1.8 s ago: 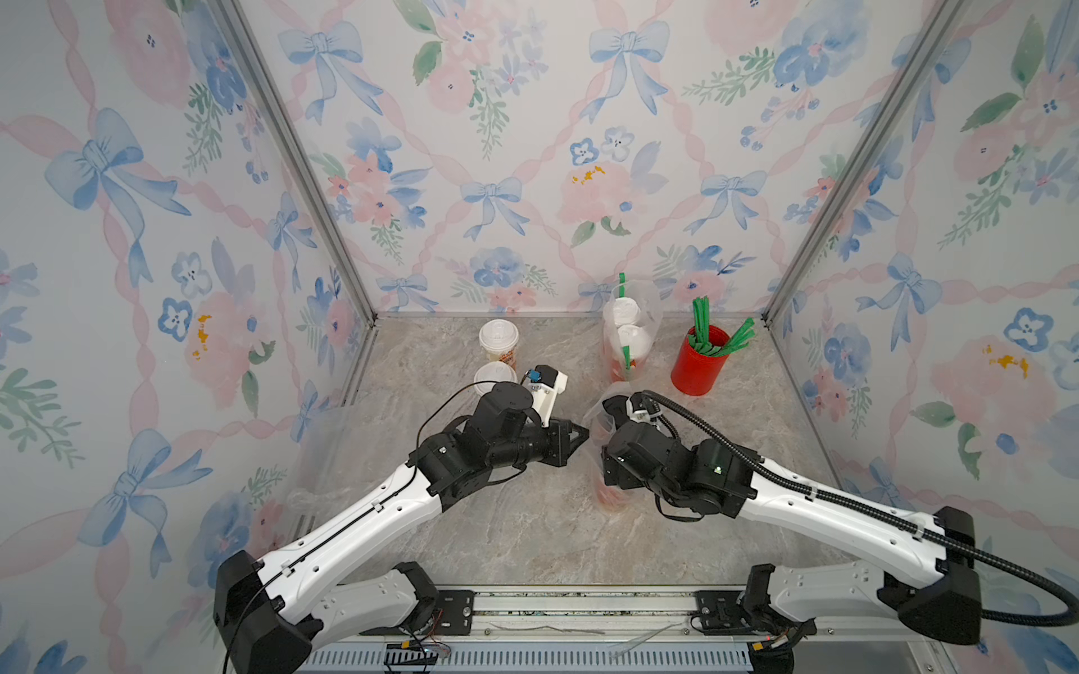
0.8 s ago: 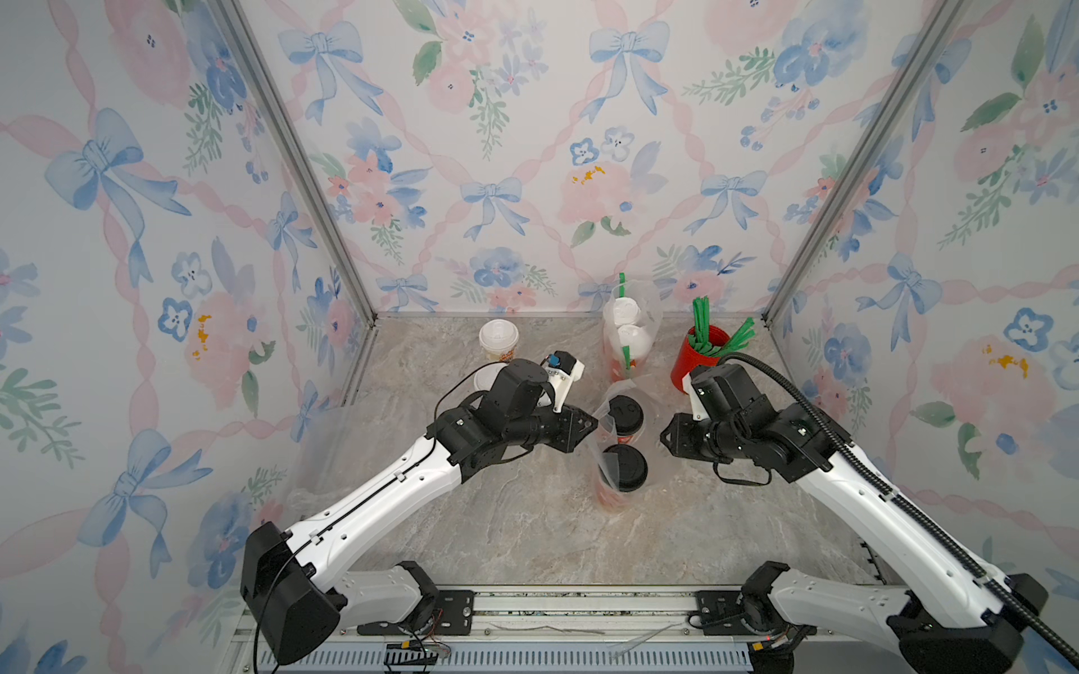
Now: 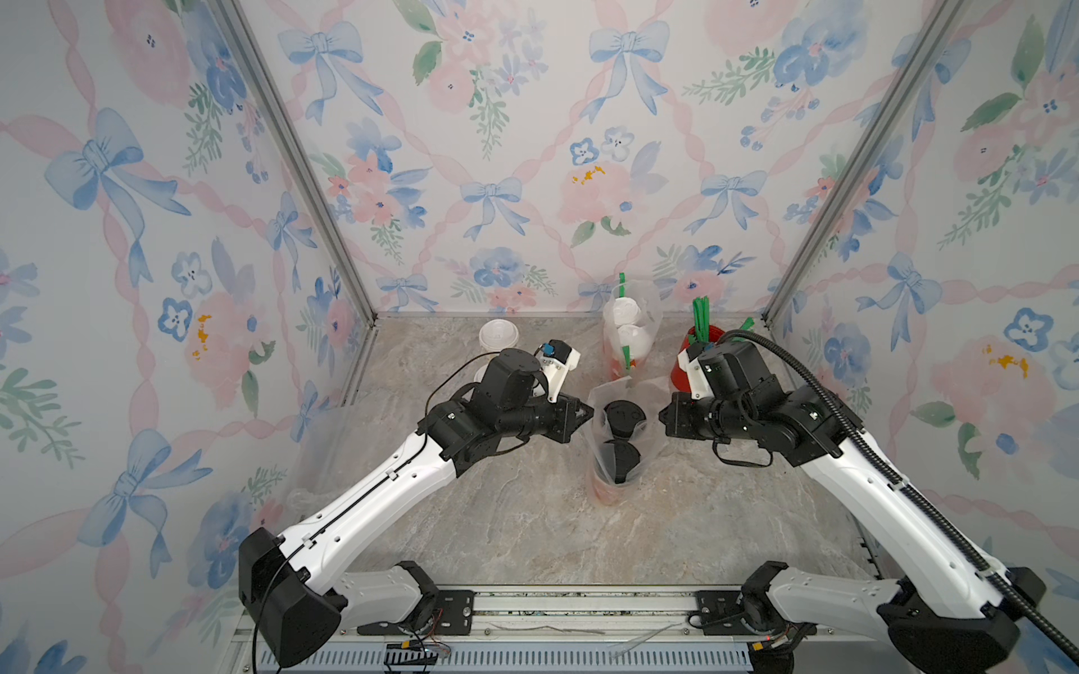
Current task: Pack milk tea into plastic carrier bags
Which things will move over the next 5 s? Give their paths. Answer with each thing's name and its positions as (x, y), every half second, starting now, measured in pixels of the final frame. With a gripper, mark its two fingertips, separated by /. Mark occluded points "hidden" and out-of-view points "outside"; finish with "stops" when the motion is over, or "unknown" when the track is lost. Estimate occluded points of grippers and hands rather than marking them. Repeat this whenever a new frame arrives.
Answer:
green straw: (701, 339) (701, 339) (701, 339) (701, 339) (701, 339) (701, 339) (703, 338) (713, 334) (718, 322) (718, 295) (685, 308)
robot's left gripper: (592, 413)/(593, 413) (582, 407)/(602, 415) (581, 386)/(602, 395) (583, 385)/(602, 393) (584, 385)/(603, 392) (585, 385)/(604, 393) (586, 384)/(605, 391) (586, 384)/(605, 391) (588, 381)/(607, 388) (592, 371)/(612, 380) (601, 370)/(611, 375)
robot's right gripper: (662, 416)/(662, 416) (653, 412)/(678, 415) (708, 363)/(733, 370) (721, 321)/(734, 325) (708, 315)/(718, 317) (709, 307)/(716, 308) (714, 308)/(718, 309) (728, 289)/(730, 289) (743, 271)/(744, 271) (737, 239)/(738, 239) (716, 266)/(717, 266)

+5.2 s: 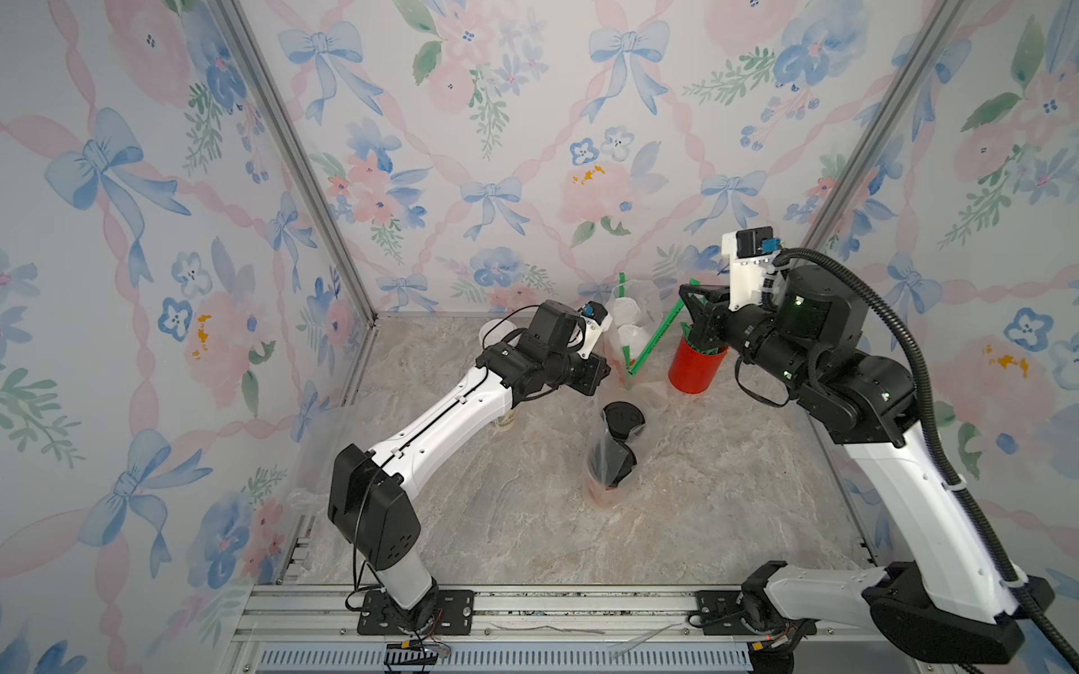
green straw: (664, 327) (632, 361) (630, 367) (625, 385) (622, 391) stops
robot's left gripper: (607, 370)/(610, 372) (612, 365)/(612, 365) (614, 367)/(614, 367) (614, 367)/(614, 367) (605, 363)/(616, 367) (585, 367)/(603, 374) (576, 398)/(595, 406) stops
robot's right gripper: (680, 290)/(681, 290) (643, 318)/(643, 318) (635, 325)/(635, 325) (622, 357)/(622, 357) (613, 373)/(629, 367) (659, 325)/(681, 322) (715, 329)/(732, 332) (718, 345)/(730, 348) (703, 341)/(722, 346) (691, 337)/(712, 342) (700, 323)/(715, 326)

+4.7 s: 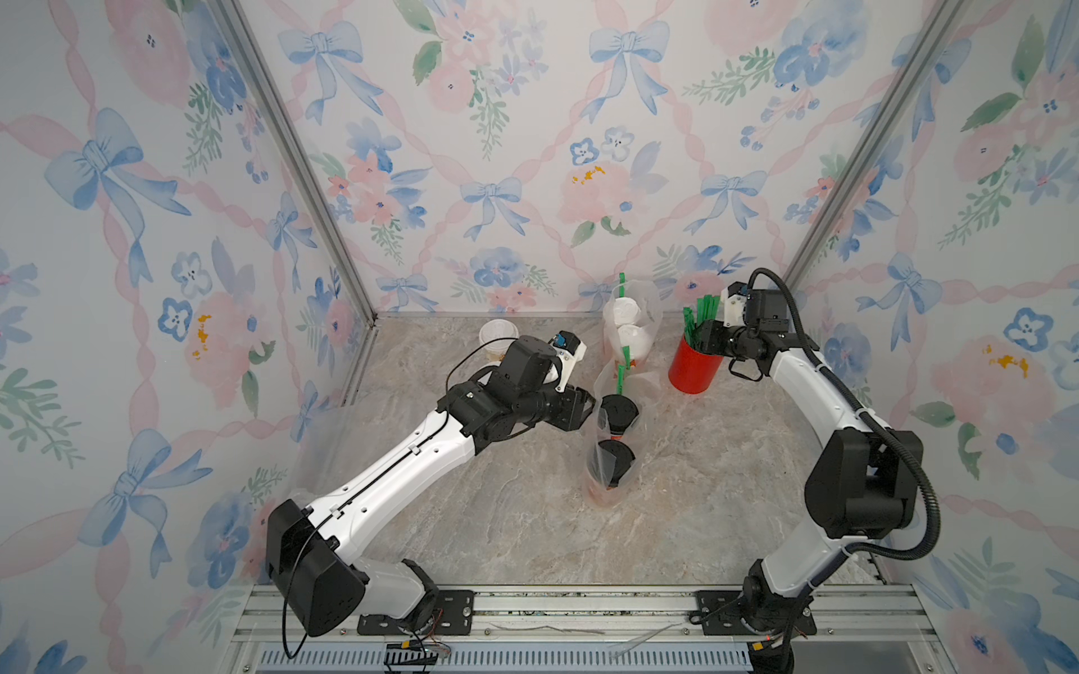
green straw: (700, 345) (701, 345) (701, 345) (701, 345) (707, 340) (716, 330) (725, 320) (658, 395) (639, 433) (631, 452) (619, 465)
robot's left gripper: (576, 398)/(596, 405) (576, 398)/(596, 405) (576, 398)/(596, 405) (576, 398)/(596, 405) (576, 397)/(596, 405) (576, 397)/(596, 405) (577, 406)/(598, 415) (572, 416)/(594, 426) (563, 429)/(583, 437) stops
robot's right gripper: (694, 334)/(712, 337) (703, 322)/(713, 324) (704, 324)/(715, 327) (705, 328)/(712, 330) (714, 324)/(715, 324) (754, 297)/(754, 297) (753, 304)/(753, 304) (673, 372)/(673, 372) (654, 414)/(654, 414) (645, 418)/(645, 418) (617, 446)/(620, 443)

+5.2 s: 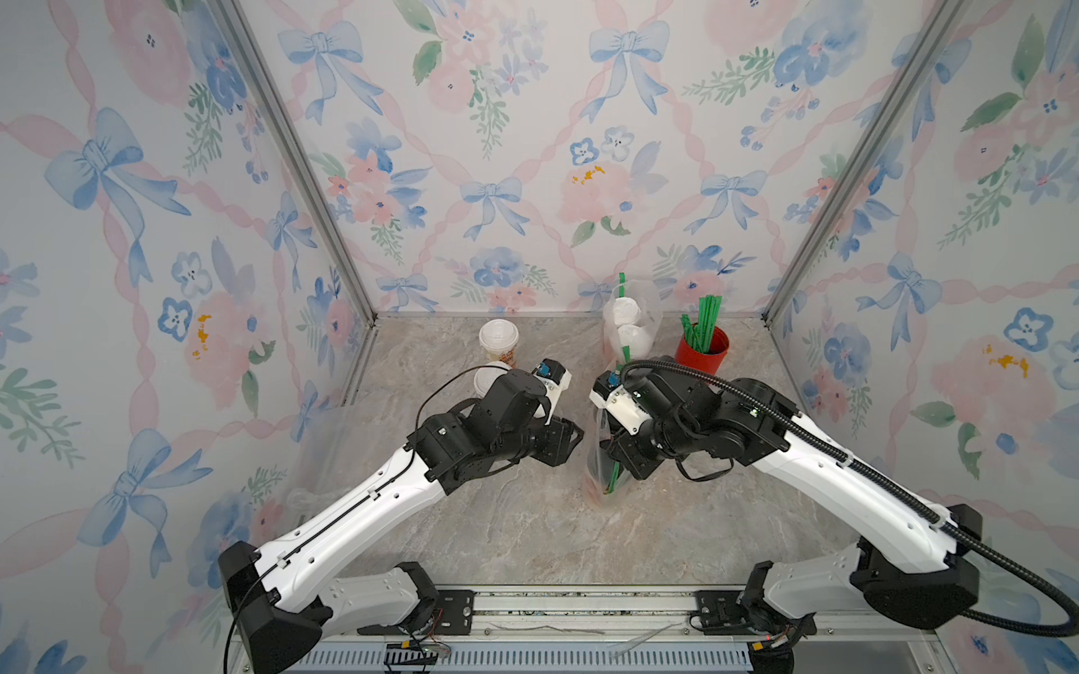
clear plastic carrier bag: (614, 436) (614, 436) (614, 437) (614, 440) (614, 441) (596, 429) (574, 399) (569, 372) (570, 350) stops
milk tea cup with black lid: (610, 472) (610, 472) (610, 472) (610, 472) (610, 470) (593, 457) (572, 424) (567, 394) (568, 367) stops
milk tea cup with black lid: hidden hidden (617, 423) (617, 423) (616, 423) (594, 411) (571, 384) (567, 358) (570, 333) stops
green straw: hidden hidden (620, 394) (619, 394) (617, 394) (597, 386) (570, 359) (565, 334) (567, 312) stops
green straw: (614, 468) (617, 472) (619, 474) (620, 475) (620, 475) (603, 465) (582, 436) (575, 405) (574, 377) stops
robot's left gripper: (561, 428)/(582, 436) (565, 426)/(586, 434) (573, 397)/(599, 407) (590, 402)/(617, 413) (603, 406)/(606, 407) (589, 393)/(589, 393) (558, 360)/(558, 360) (555, 327)/(555, 327) (556, 298)/(556, 298) (553, 300)/(563, 302) (533, 286)/(548, 290)
robot's right gripper: (608, 455)/(613, 451) (609, 461)/(627, 445) (647, 423)/(678, 417) (632, 410)/(660, 412) (635, 415)/(636, 415) (620, 395)/(620, 395) (593, 354)/(593, 354) (592, 313)/(592, 313) (593, 290)/(593, 290) (589, 293)/(596, 294) (597, 284)/(612, 285)

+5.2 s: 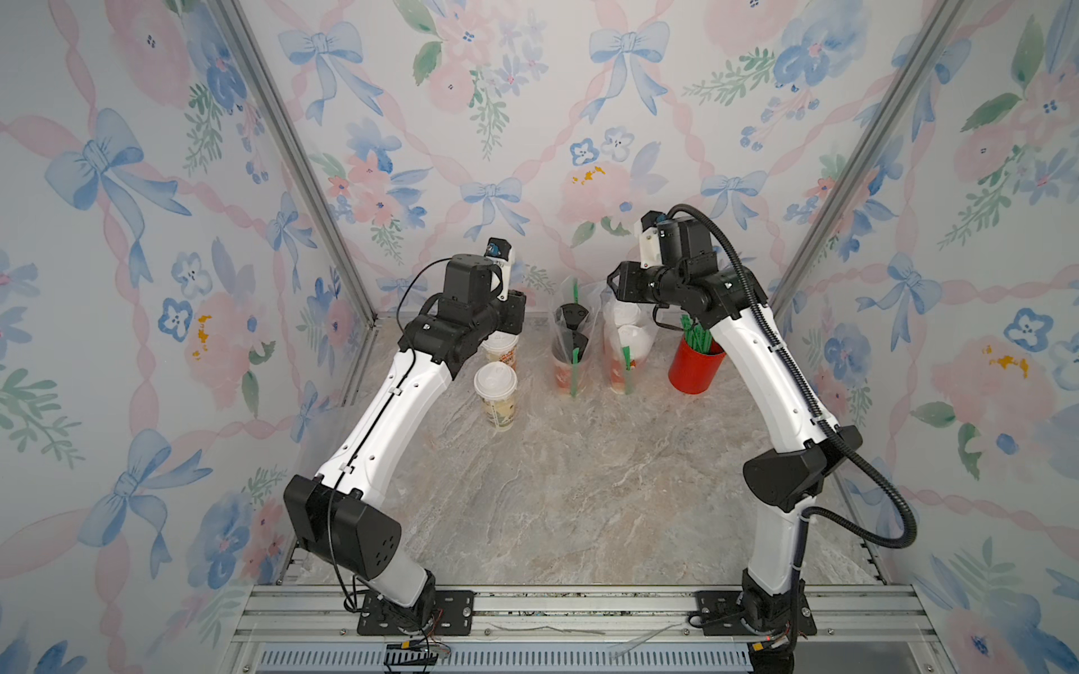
clear plastic carrier bag: (351, 452) (351, 452) (351, 452) (351, 452) (354, 444) (397, 381) (468, 367) (545, 393) (607, 416) stops
robot's left gripper: (506, 297)/(523, 301) (422, 375)/(441, 374) (402, 442)/(427, 438) (411, 455)/(434, 450) (420, 442)/(420, 442) (432, 391)/(432, 391) (503, 385)/(503, 385) (569, 455)/(569, 455) (581, 469)/(581, 469) stops
robot's right gripper: (609, 280)/(625, 281) (631, 326)/(649, 326) (642, 354)/(659, 355) (649, 360)/(666, 363) (650, 359)/(666, 362) (655, 365)/(672, 368) (659, 368)/(675, 370) (649, 371)/(670, 374) (665, 377)/(687, 382) (643, 381)/(658, 386) (620, 383)/(629, 387)

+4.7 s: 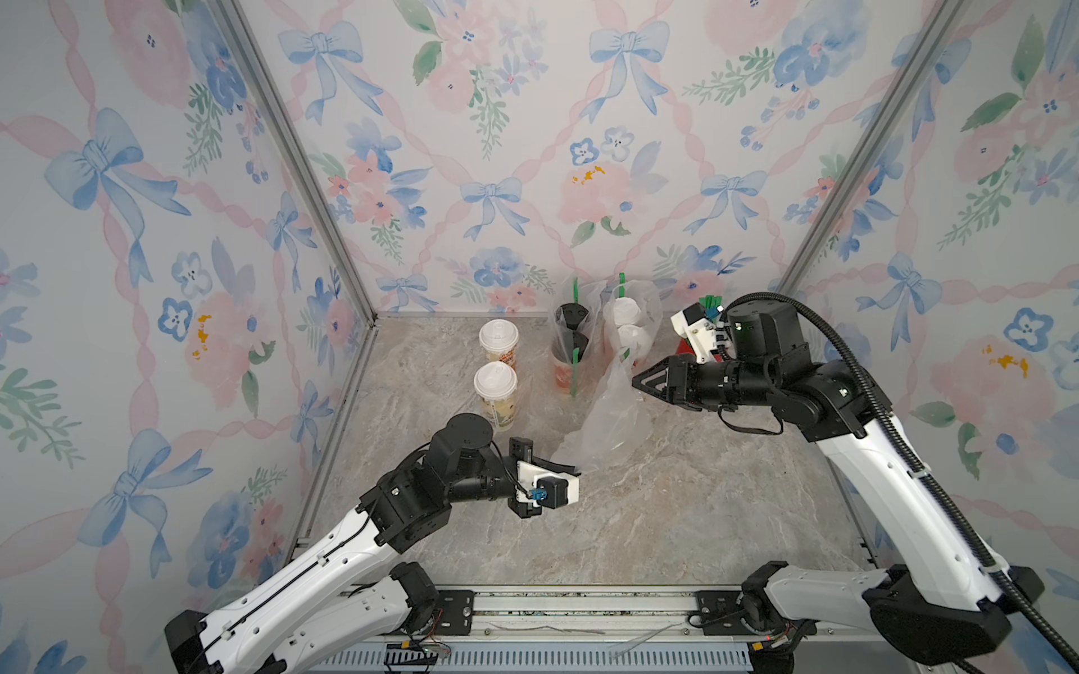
clear plastic carrier bag: (605, 420) (605, 420) (599, 428) (594, 436) (591, 451) (598, 468) (602, 464) (596, 453) (590, 457) stops
robot's left gripper: (579, 472)/(579, 472) (579, 472)/(579, 472) (578, 449)/(581, 492) (554, 407)/(576, 427) (538, 422)/(570, 420) (560, 443)/(580, 442) (583, 449)/(585, 449) (558, 429)/(558, 429) (566, 442)/(566, 442) (575, 436)/(575, 436) (559, 425)/(559, 425)
robot's right gripper: (633, 382)/(644, 386) (611, 382)/(618, 385) (617, 398)/(617, 398) (604, 432)/(604, 432) (583, 444)/(583, 444) (587, 445)/(587, 445) (604, 444)/(604, 444) (648, 444)/(649, 444) (621, 457)/(647, 460) (597, 449)/(621, 452) (630, 445)/(630, 445)

